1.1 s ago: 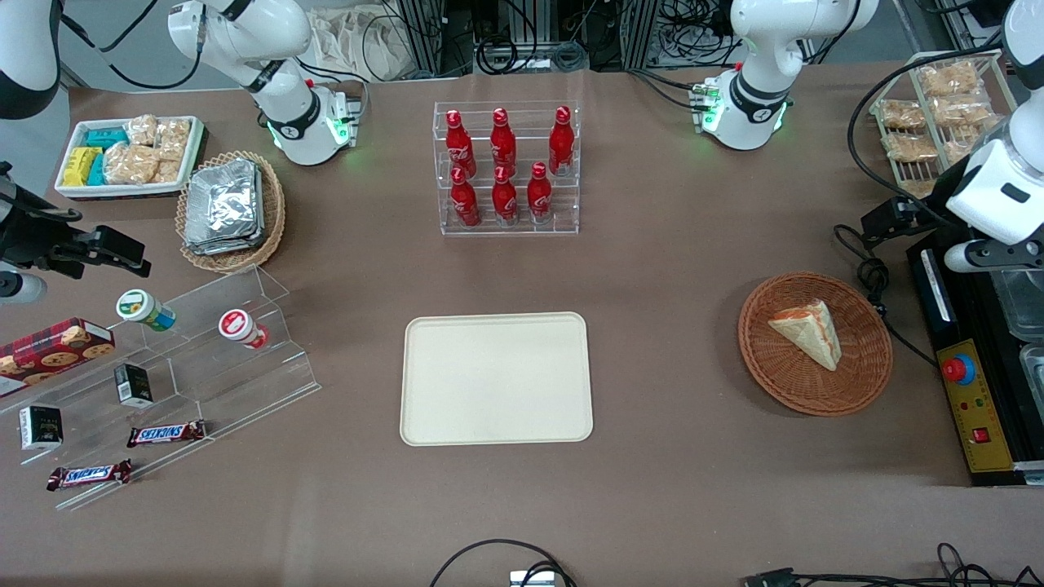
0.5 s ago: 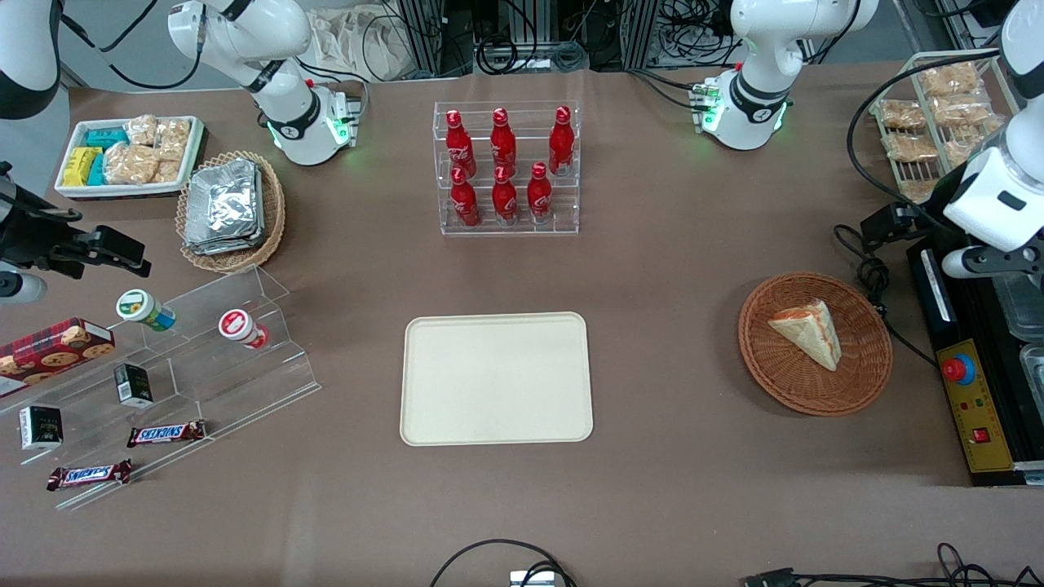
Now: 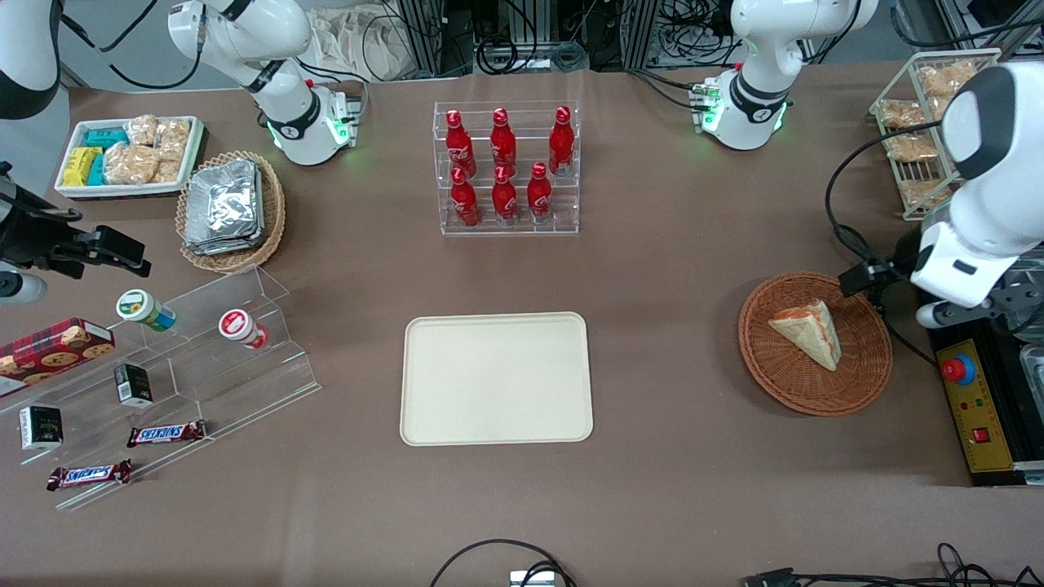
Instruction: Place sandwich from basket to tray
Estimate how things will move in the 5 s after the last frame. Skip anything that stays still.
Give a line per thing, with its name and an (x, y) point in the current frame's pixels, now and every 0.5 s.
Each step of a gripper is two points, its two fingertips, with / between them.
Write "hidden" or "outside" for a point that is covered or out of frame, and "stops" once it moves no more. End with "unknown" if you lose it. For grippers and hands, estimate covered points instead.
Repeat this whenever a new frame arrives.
triangular sandwich: (811, 333) (811, 333) (811, 333) (811, 333) (811, 333) (811, 333) (814, 334) (815, 337) (798, 338) (761, 345) (717, 356)
gripper: (845, 292)/(900, 278) (824, 311)/(867, 289) (817, 311)/(853, 286) (806, 313)/(838, 288) (804, 323)/(833, 297) (798, 331)/(824, 308) (809, 328)/(818, 319) (815, 325)/(823, 321) (798, 322)/(809, 319) (765, 320)/(777, 319) (716, 329)/(728, 329)

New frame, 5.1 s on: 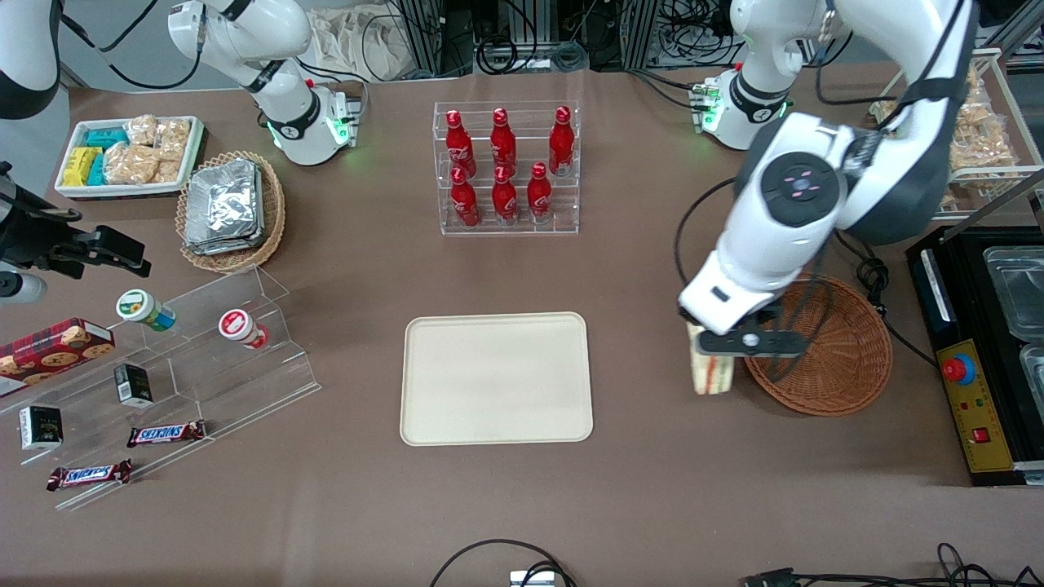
triangular sandwich: (711, 357) (622, 371) (564, 375) (559, 372) stops
gripper: (705, 330)/(717, 330) (622, 344)/(633, 345) (562, 355)/(573, 356) (548, 353)/(559, 354) (548, 355)/(560, 356) (539, 352)/(567, 355) (533, 359)/(578, 360) (582, 384)/(632, 376) (684, 392)/(742, 375) (788, 352)/(854, 343) (838, 323)/(908, 318)

